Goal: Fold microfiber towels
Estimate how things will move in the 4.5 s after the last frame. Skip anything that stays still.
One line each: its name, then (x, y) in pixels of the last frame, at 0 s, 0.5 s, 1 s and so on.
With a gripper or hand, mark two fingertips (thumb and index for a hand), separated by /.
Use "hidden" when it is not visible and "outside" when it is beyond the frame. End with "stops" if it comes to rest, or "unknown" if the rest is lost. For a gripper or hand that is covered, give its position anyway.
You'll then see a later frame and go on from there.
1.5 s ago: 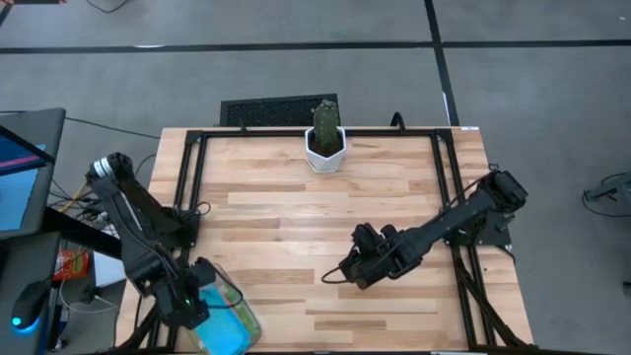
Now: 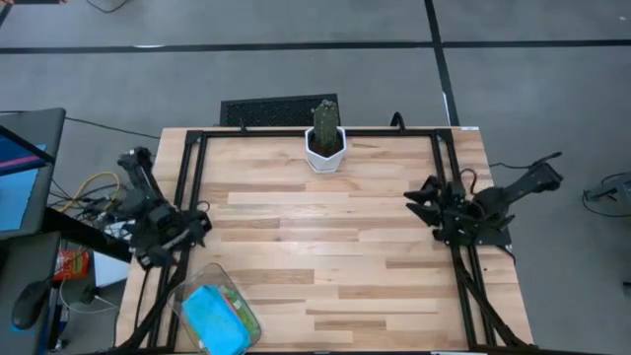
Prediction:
black computer mouse: (31, 306) (31, 306) (31, 306) (31, 306) (28, 311) (26, 316) stops
human hand: outside outside outside (2, 300)/(28, 295) (2, 310)/(25, 297) (2, 319)/(23, 299) stops
robot's left gripper: (205, 248)/(181, 265) (217, 263)/(196, 281) (221, 268)/(202, 285) stops

